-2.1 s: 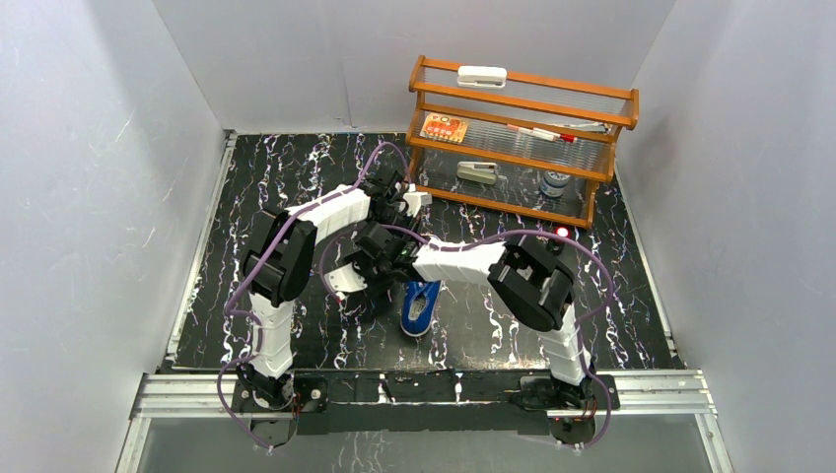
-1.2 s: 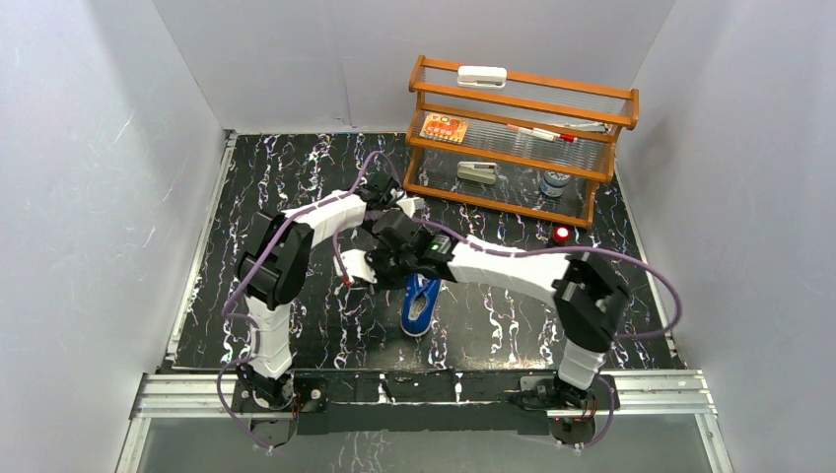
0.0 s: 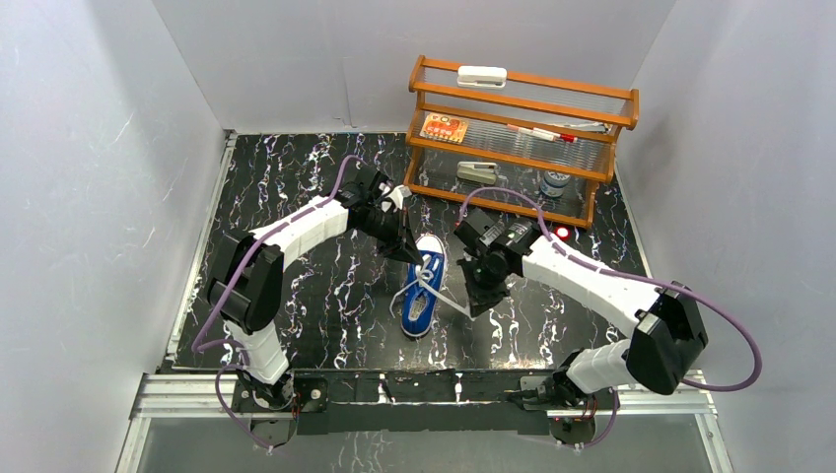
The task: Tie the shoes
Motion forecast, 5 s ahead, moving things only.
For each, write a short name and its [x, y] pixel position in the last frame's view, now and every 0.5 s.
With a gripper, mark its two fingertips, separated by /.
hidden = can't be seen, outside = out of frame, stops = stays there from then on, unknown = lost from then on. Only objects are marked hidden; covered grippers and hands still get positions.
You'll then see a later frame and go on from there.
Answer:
robot's left gripper: [422, 264]/[424, 263] [418, 269]/[419, 269] [416, 273]/[417, 273] [415, 273]/[417, 272] [416, 274]/[417, 273] [409, 272]/[410, 271] [394, 295]/[395, 295] [384, 299]/[394, 295] [416, 243]/[425, 242] [424, 273]/[429, 272] [418, 280]/[424, 280]
robot's right gripper: [473, 313]/[473, 313] [458, 294]/[477, 288] [436, 294]/[441, 283] [437, 298]/[440, 289] [434, 293]/[436, 289] [435, 292]/[435, 292] [429, 287]/[429, 287] [430, 293]/[430, 293] stops

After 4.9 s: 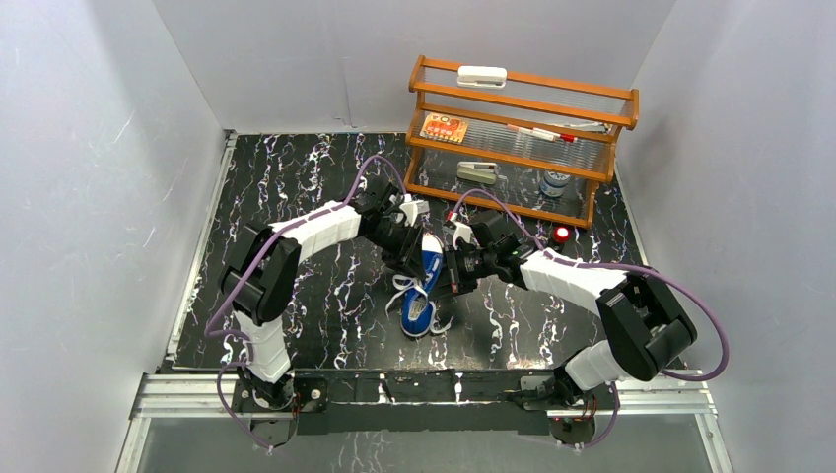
robot's right gripper: [429, 296]/[429, 296] [429, 296]/[429, 296] [428, 295]/[428, 295] [428, 296]/[428, 296] [431, 292]/[431, 292] [422, 278]/[422, 278] stops

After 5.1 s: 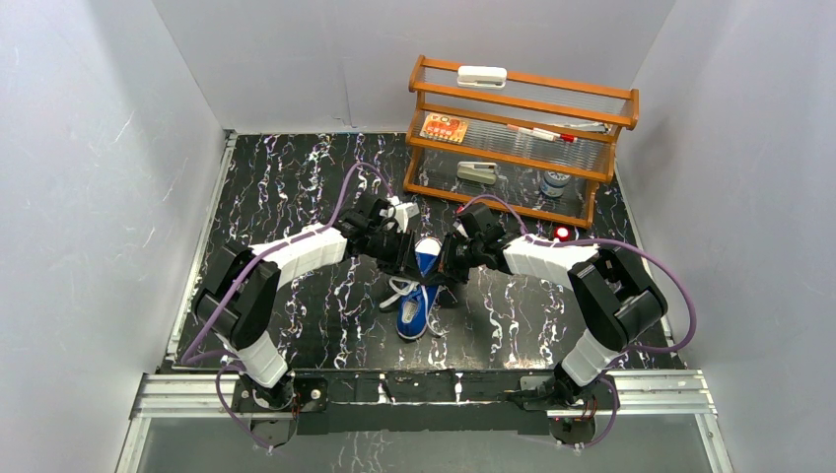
robot's right gripper: [423, 282]/[423, 282] [422, 280]/[424, 281] [425, 265]/[432, 266] [421, 270]/[424, 270] [420, 268]/[420, 268] [422, 268]/[425, 268] [418, 272]/[420, 272] [418, 272]/[418, 272] [416, 270]/[416, 270] [418, 272]/[418, 272] [420, 269]/[427, 271]

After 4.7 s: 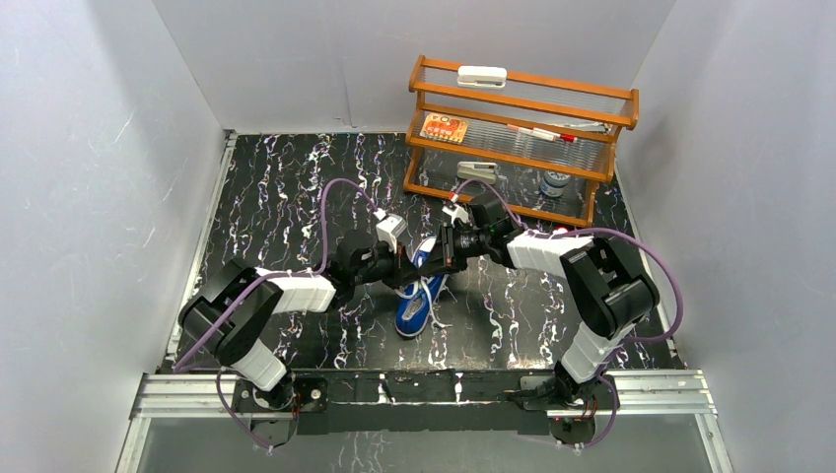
robot's left gripper: [425, 273]/[426, 274] [435, 272]/[435, 273] [436, 274]/[436, 274] [435, 274]/[436, 274] [436, 275]/[436, 275] [435, 274]/[436, 275] [435, 274]/[436, 275] [436, 275]/[436, 275] [436, 275]/[437, 276] [413, 258]/[433, 266] [394, 287]/[416, 285]
robot's right gripper: [417, 272]/[418, 272] [424, 267]/[432, 269] [437, 260]/[441, 261] [438, 272]/[440, 272] [433, 271]/[436, 272] [443, 266]/[447, 270] [437, 276]/[441, 277] [435, 274]/[438, 275] stops

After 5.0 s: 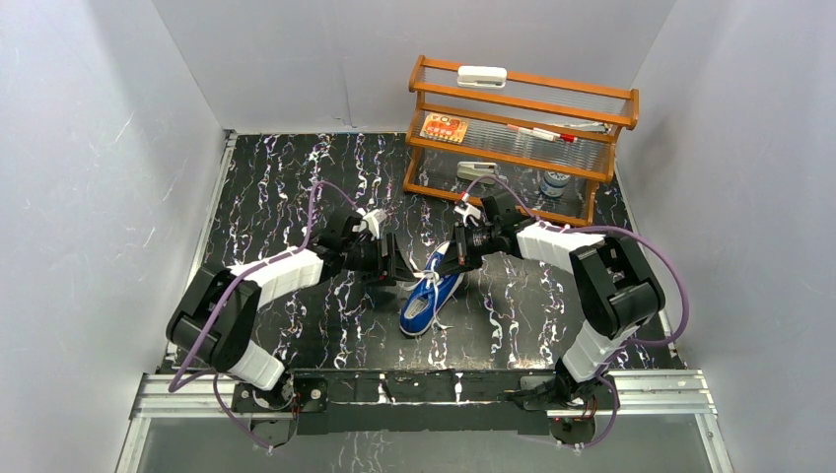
robot's left gripper: [398, 283]/[414, 279] [408, 287]/[409, 287] [400, 308]/[401, 308] [389, 311]/[390, 311] [379, 315]/[381, 315] stops
robot's right gripper: [435, 272]/[435, 272] [445, 274]/[445, 274] [461, 279]/[461, 279] [475, 272]/[475, 272] [494, 276]/[494, 276] [456, 286]/[472, 286] [441, 305]/[456, 284] [449, 300]/[449, 299] [461, 290]/[461, 290] stops

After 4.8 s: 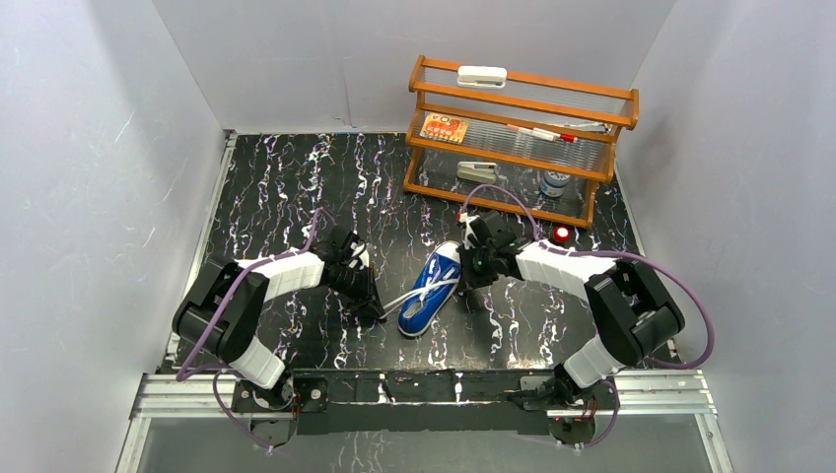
robot's left gripper: [382, 317]/[384, 317] [379, 316]/[384, 314] [358, 281]/[379, 275] [355, 283]/[381, 279] [407, 290]/[420, 289] [419, 290]/[428, 290] [421, 298]/[428, 298] [421, 301]/[423, 301] [415, 308]/[417, 308] [403, 326]/[404, 326] [398, 334]/[399, 334]
robot's right gripper: [462, 287]/[462, 287] [463, 288]/[463, 288] [463, 282]/[488, 275] [460, 288]/[484, 282] [439, 258]/[456, 262] [434, 261]/[443, 265] [431, 266]/[441, 269] [436, 270]/[437, 271] [442, 269]/[442, 269] [443, 264]/[443, 264] [444, 257]/[444, 257]

